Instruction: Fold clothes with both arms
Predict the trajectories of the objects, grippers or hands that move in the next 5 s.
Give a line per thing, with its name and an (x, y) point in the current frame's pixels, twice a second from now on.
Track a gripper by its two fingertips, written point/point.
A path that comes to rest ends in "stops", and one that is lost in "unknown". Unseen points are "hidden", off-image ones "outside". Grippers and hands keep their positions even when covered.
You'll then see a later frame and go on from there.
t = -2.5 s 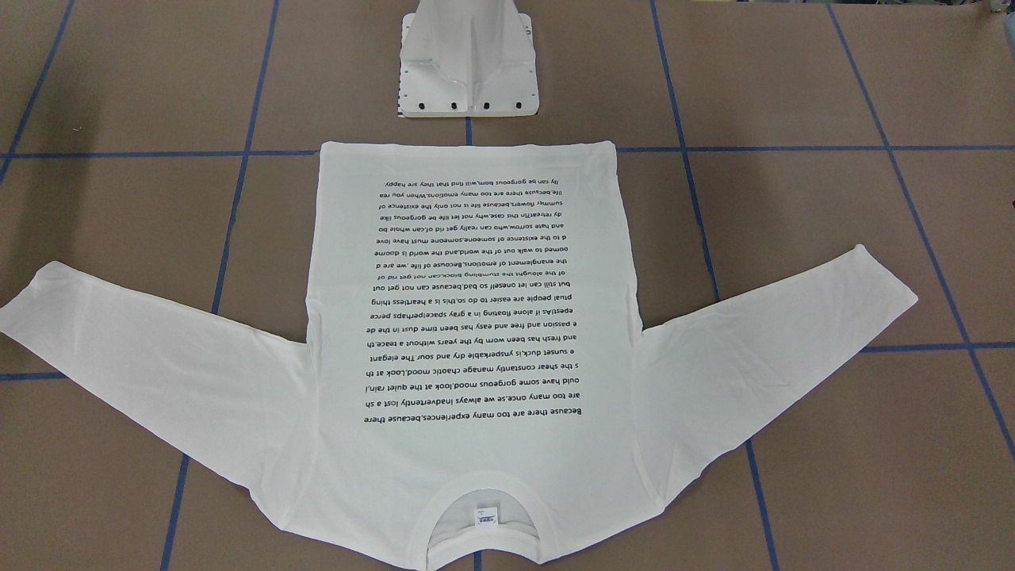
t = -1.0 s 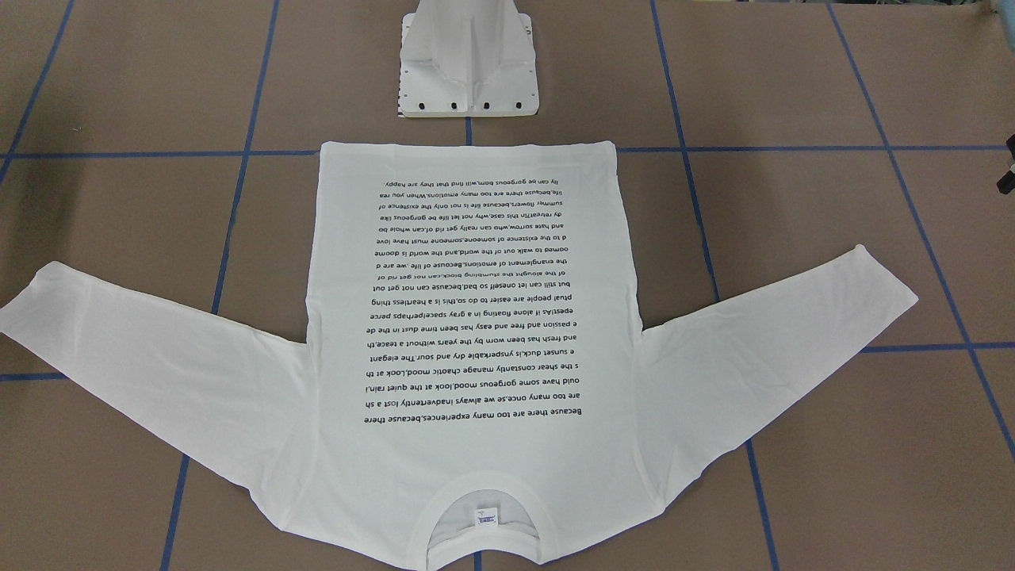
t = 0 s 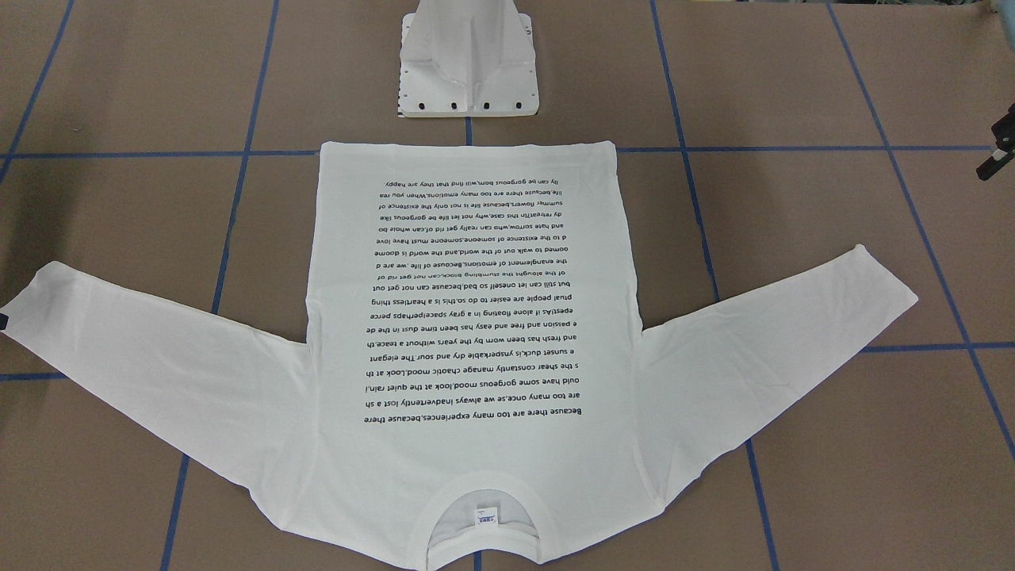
white long-sleeved printed shirt: (466, 363) (466, 363) (466, 363) (466, 363) (467, 363) (467, 363) (468, 363) (475, 364) (492, 367) (509, 369) (514, 368)
robot's right gripper: (3, 322)/outside (10, 312)/outside (9, 307)/outside (12, 308)/outside (14, 309)/outside (13, 312)/outside (7, 319)/(6, 319) (82, 311)/(82, 311) (301, 341)/(300, 341) (520, 323)/(519, 323) (614, 278)/(613, 278)

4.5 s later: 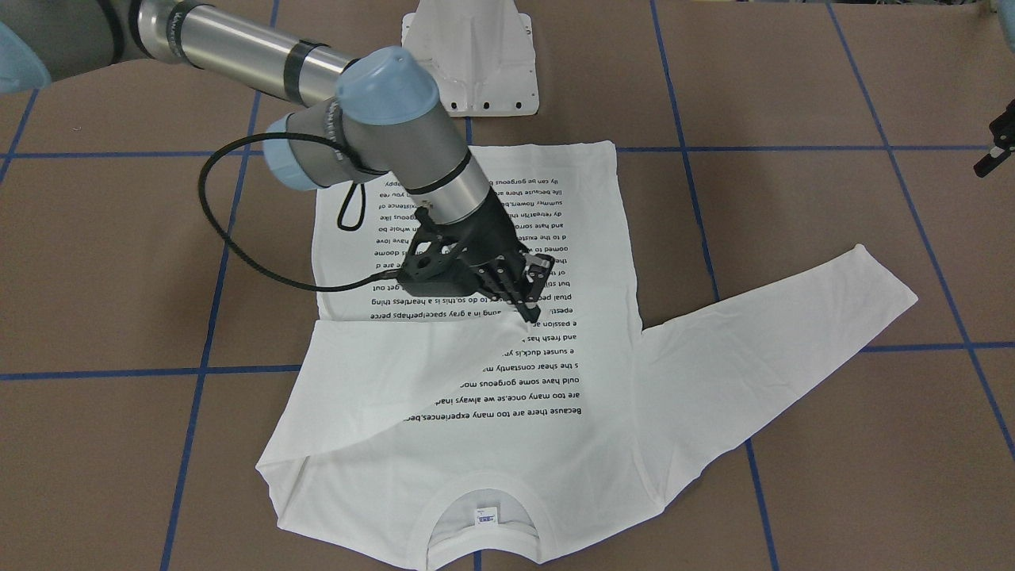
robot's left gripper: outside/(980, 176) outside/(980, 176) outside/(980, 177) outside/(977, 178) (988, 226)/(931, 198) (962, 256)/(910, 228) (964, 262)/(915, 243) (954, 282)/(904, 267) (938, 314)/(890, 302) (930, 311)/(890, 301) (930, 302)/(892, 293)
robot's right gripper: (534, 318)/(533, 318) (616, 277)/(615, 277) (620, 282)/(618, 282) (648, 288)/(603, 284) (565, 299)/(514, 292) (395, 265)/(349, 262) (267, 250)/(221, 248) (220, 232)/(173, 233) stops

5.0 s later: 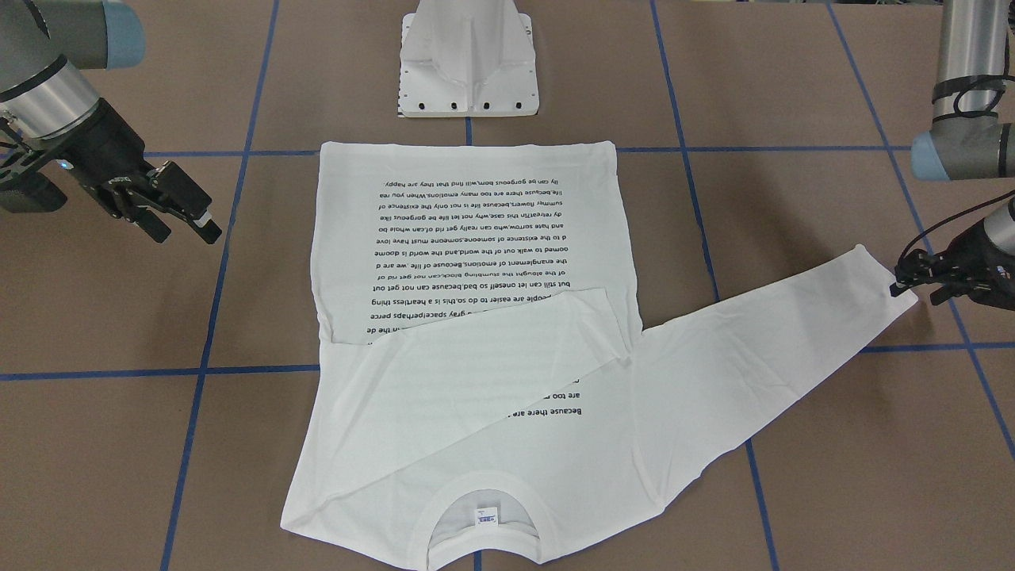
white long-sleeved printed shirt: (517, 366) (517, 366) (517, 366) (516, 366) (514, 366) (511, 366) (499, 365) (484, 364) (476, 362) stops
robot's left gripper: (931, 302)/(892, 293) (927, 302)/(891, 294) (922, 301)/(893, 295) (912, 299)/(901, 297) (895, 293)/(894, 292) (835, 276)/(834, 276) (648, 263)/(647, 263) (451, 240)/(450, 239) (351, 259)/(349, 259) (331, 263)/(328, 263) (338, 262)/(312, 258)
robot's right gripper: (216, 239)/(169, 238) (214, 238)/(167, 237) (213, 240)/(167, 239) (213, 240)/(167, 238) (213, 240)/(166, 238) (193, 236)/(147, 235) (146, 225)/(101, 226) (132, 233)/(88, 232) (121, 245)/(79, 246) (122, 248)/(80, 249) (129, 249)/(88, 249)

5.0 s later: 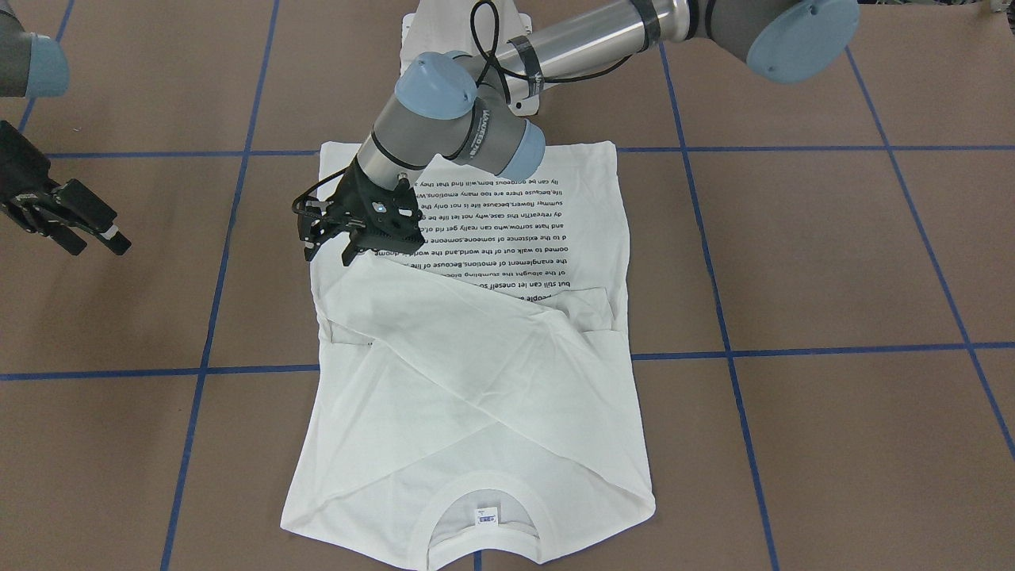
robot's left gripper: (335, 262)/(315, 259) (413, 262)/(365, 251) (517, 271)/(472, 255) (559, 264)/(515, 247) (562, 264)/(518, 246) (571, 261)/(527, 244) (573, 259)/(528, 241) (574, 259)/(529, 241) (573, 258)/(529, 240) (580, 243)/(536, 229) (616, 200)/(577, 194)
robot's right gripper: (127, 249)/(85, 250) (220, 242)/(183, 239) (322, 185)/(284, 179) (347, 157)/(317, 145) (344, 150)/(318, 138) (341, 151)/(317, 139) (341, 152)/(316, 140) (339, 153)/(319, 143) (334, 150)/(330, 148) stops

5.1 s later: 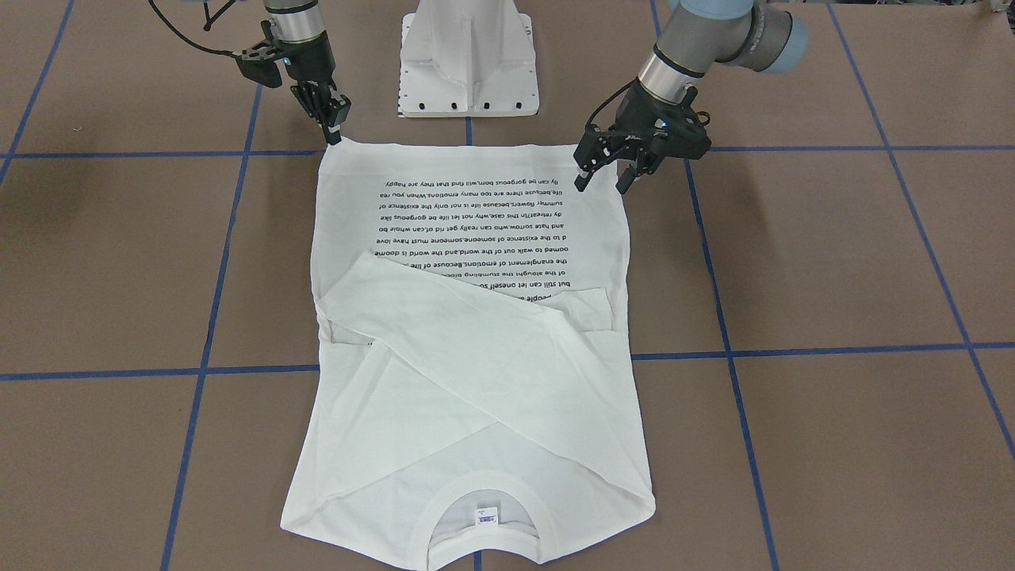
white long-sleeved printed shirt: (473, 360) (473, 360) (473, 360) (473, 360) (473, 360) (473, 359) (473, 357) (472, 348) (471, 339) (472, 347) (473, 373)
robot's left gripper: (617, 194)/(579, 191) (622, 172)/(586, 177) (628, 158)/(595, 167) (623, 153)/(595, 161) (619, 150)/(596, 157) (607, 146)/(605, 146) (598, 132)/(598, 132) (590, 116)/(589, 116) (589, 98)/(589, 98) (568, 122)/(568, 122) (584, 214)/(584, 214)
robot's right gripper: (335, 144)/(334, 144) (336, 144)/(335, 144) (335, 146)/(334, 145) (336, 146)/(335, 145) (336, 145)/(335, 145) (336, 145)/(335, 145) (332, 139)/(331, 139) (329, 128)/(328, 128) (327, 112)/(326, 112) (322, 136)/(321, 135) (314, 213)/(313, 212)

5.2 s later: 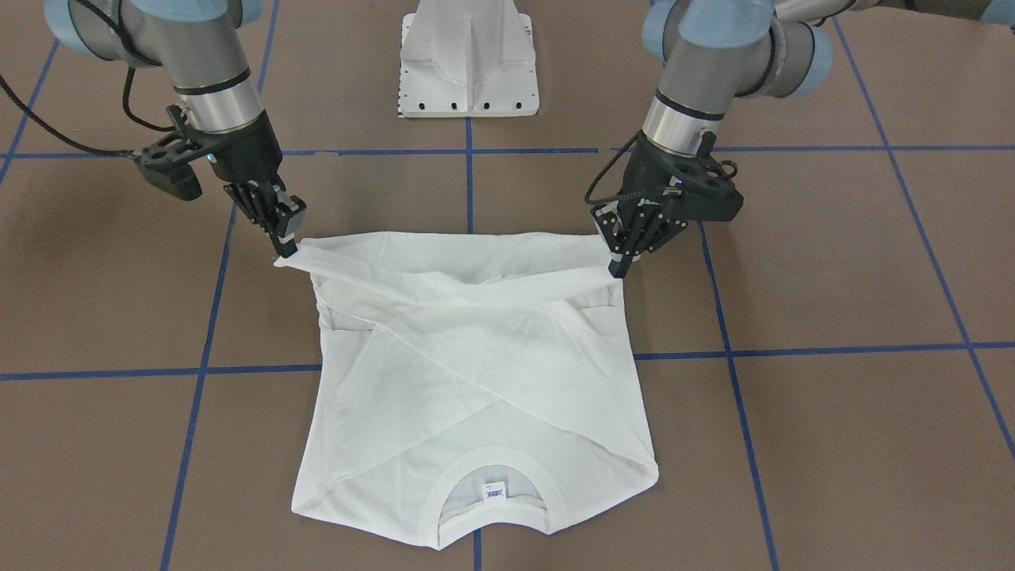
white long-sleeved printed shirt: (474, 385) (474, 394) (473, 402) stops
robot's left gripper: (615, 274)/(615, 274) (649, 369)/(649, 369) (658, 430)/(658, 430) (664, 456)/(663, 456) (670, 460)/(670, 460) (678, 459)/(678, 459) (684, 457)/(683, 458) (694, 455)/(678, 458) (701, 455)/(675, 460) (706, 455)/(680, 460) (708, 451)/(683, 455)
robot's right gripper: (290, 255)/(289, 254) (271, 356)/(269, 355) (264, 437)/(262, 436) (271, 468)/(270, 467) (274, 472)/(273, 471) (278, 476)/(277, 475) (280, 476)/(279, 476) (305, 484)/(276, 462) (326, 397)/(299, 378) (320, 330)/(296, 312) (323, 320)/(301, 301)

